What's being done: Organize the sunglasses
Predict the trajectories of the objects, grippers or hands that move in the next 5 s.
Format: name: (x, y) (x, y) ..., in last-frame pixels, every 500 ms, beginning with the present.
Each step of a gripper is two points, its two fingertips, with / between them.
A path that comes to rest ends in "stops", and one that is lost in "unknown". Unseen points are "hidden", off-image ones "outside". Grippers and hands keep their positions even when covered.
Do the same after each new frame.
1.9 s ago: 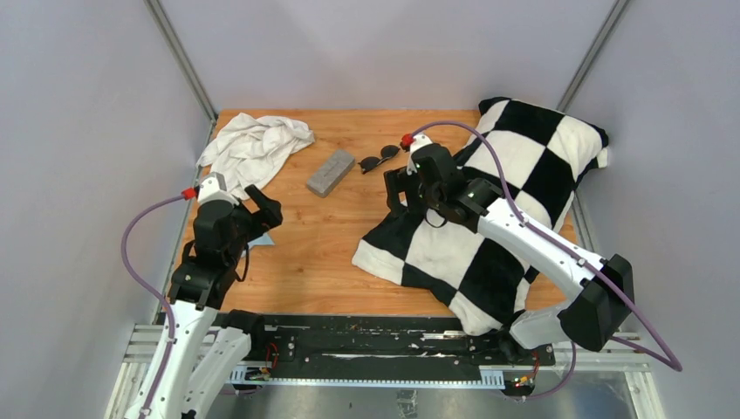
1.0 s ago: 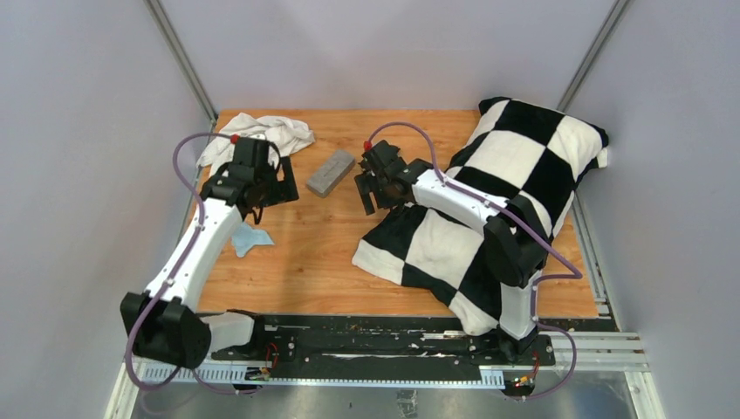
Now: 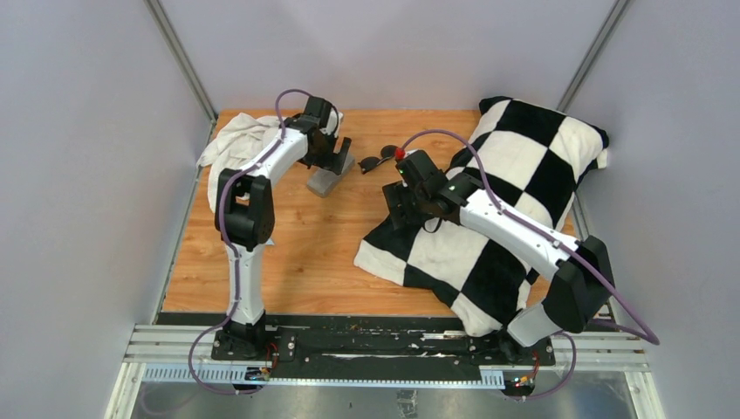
grey glasses case with green lining: (331, 172) (330, 173) (333, 187) (358, 173) (358, 162) (357, 161) (356, 158) (356, 153) (353, 141) (350, 136) (349, 136)
robot's left gripper: (311, 165)/(338, 173) (318, 176)/(338, 182) (324, 191)/(344, 193) (358, 188)/(368, 180) (356, 176)/(362, 168) (356, 176)/(362, 168) (355, 173)/(361, 165) (353, 170)/(357, 163) (347, 152)/(345, 141) (347, 149)/(342, 137) (341, 148)/(337, 134)
robot's right gripper: (396, 221)/(425, 211) (394, 221)/(423, 212) (386, 223)/(414, 213) (389, 176)/(405, 176) (381, 156)/(381, 160) (364, 147)/(362, 148) (357, 144)/(351, 147) (361, 142)/(351, 145) (364, 130)/(352, 135) stops

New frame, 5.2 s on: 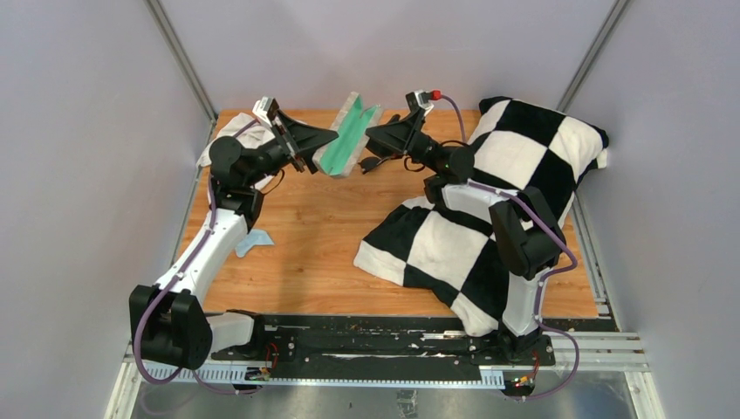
grey glasses case with green lining: (348, 135) (342, 128) (337, 118) (318, 153) (322, 192) (327, 188) stops
black and white checkered pillow: (490, 213) (490, 213) (490, 213) (490, 213) (490, 213) (499, 217) stops
robot's left gripper: (341, 145)/(336, 132) (331, 129)/(322, 117) (320, 115)/(310, 110) (305, 149)/(315, 140) (315, 184)/(329, 179) (322, 178)/(333, 173) (325, 177)/(335, 172) (321, 178)/(335, 170) (310, 184)/(330, 177) (270, 159)/(299, 154) (239, 238)/(268, 221)
robot's right gripper: (364, 132)/(353, 136) (362, 139)/(352, 138) (357, 167)/(351, 170) (376, 184)/(385, 185) (379, 212)/(398, 209) (404, 235)/(426, 230) (417, 238)/(441, 233) (414, 237)/(438, 231) (414, 235)/(437, 228) (405, 231)/(428, 221) (401, 221)/(425, 208)

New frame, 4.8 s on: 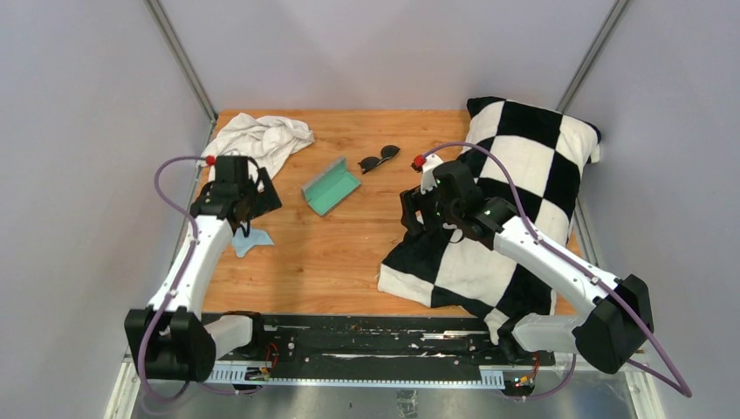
light blue cleaning cloth: (249, 238) hidden (249, 238) hidden hidden hidden (306, 251) stops
robot's left gripper: (243, 215)/(274, 201) (256, 262)/(274, 250) (261, 248)/(275, 237) (272, 236)/(272, 236) (311, 253)/(333, 245) (288, 255)/(295, 251) (290, 255)/(297, 251) (292, 252)/(293, 252) (289, 252)/(299, 247) (289, 251)/(295, 248) (292, 251)/(293, 251)
robot's right gripper: (402, 221)/(426, 208) (398, 225)/(421, 211) (397, 225)/(419, 212) (398, 225)/(421, 211) (400, 229)/(423, 217) (388, 243)/(410, 230) (388, 244)/(409, 231) (387, 243)/(408, 230) (377, 243)/(398, 230) stops

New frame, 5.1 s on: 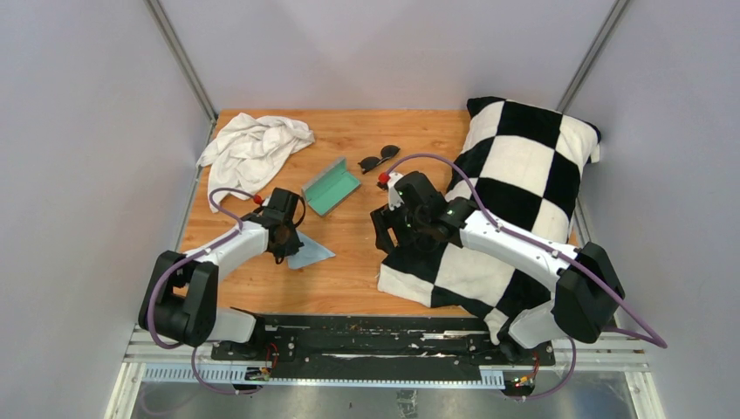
robot's left gripper: (293, 251)/(293, 251) (299, 253)/(299, 253) (291, 255)/(298, 252) (292, 253)/(299, 250) (290, 251)/(296, 248) (293, 253)/(295, 252) (293, 252)/(294, 251) (293, 247)/(293, 247) (294, 244)/(294, 244) (295, 244)/(295, 244) (296, 233)/(296, 233)
robot's right gripper: (377, 245)/(398, 233) (379, 247)/(399, 235) (379, 248)/(400, 236) (381, 249)/(402, 237) (382, 251)/(403, 238) (382, 251)/(403, 239) (382, 251)/(403, 239) (379, 251)/(400, 239) (333, 258)/(349, 247) (325, 260)/(336, 254) (330, 251)/(330, 251)

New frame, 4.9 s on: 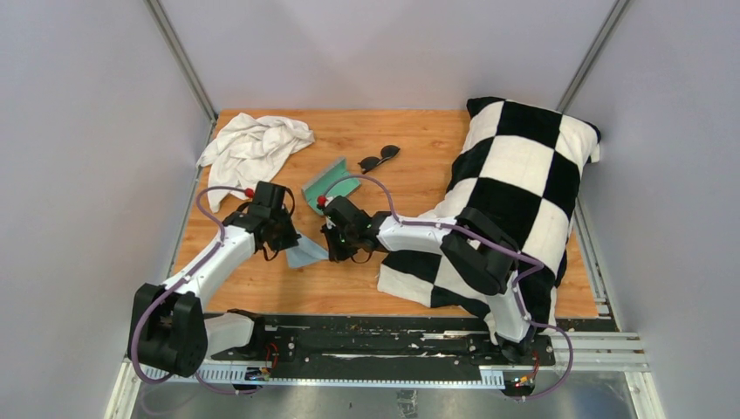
light blue cleaning cloth: (305, 251) (314, 196) (345, 273) (349, 275) (350, 276) (350, 277) (350, 277) (350, 277) (349, 276) (347, 273) (344, 270)
black and white checkered pillow: (504, 220) (504, 220) (504, 220) (504, 220) (516, 217) stops
robot's left gripper: (296, 242)/(296, 242) (296, 185)/(296, 185) (302, 281)/(315, 274) (300, 264)/(318, 254) (310, 268)/(327, 260) (311, 269)/(327, 262) (312, 265)/(320, 260) (321, 260)/(324, 259) (318, 259)/(318, 259) (312, 241)/(320, 239) (307, 250)/(314, 248)
robot's right gripper: (331, 258)/(331, 258) (328, 207)/(328, 207) (366, 279)/(370, 276) (374, 262)/(386, 255) (412, 264)/(422, 262) (421, 262)/(435, 259) (372, 246)/(382, 242) (356, 252)/(365, 248) (356, 247)/(362, 245) (370, 242)/(379, 238) (361, 241)/(370, 239)

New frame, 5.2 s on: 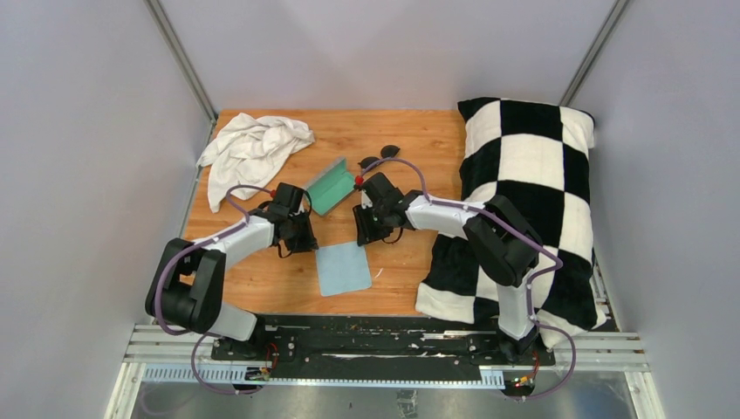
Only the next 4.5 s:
robot's left gripper: (311, 248)/(317, 246) (320, 246)/(320, 246) (319, 246)/(319, 246) (321, 241)/(321, 241) (312, 250)/(324, 246) (320, 247)/(320, 246) (320, 245)/(320, 245) (322, 246)/(322, 246) (319, 266)/(319, 266) (321, 273)/(321, 273)
robot's right gripper: (359, 244)/(366, 241) (357, 243)/(362, 241) (358, 242)/(358, 242) (359, 242)/(359, 242) (358, 242)/(358, 242) (358, 242)/(358, 242) (359, 242)/(359, 242) (361, 243)/(361, 243) (361, 262)/(361, 262) (364, 268)/(364, 268)

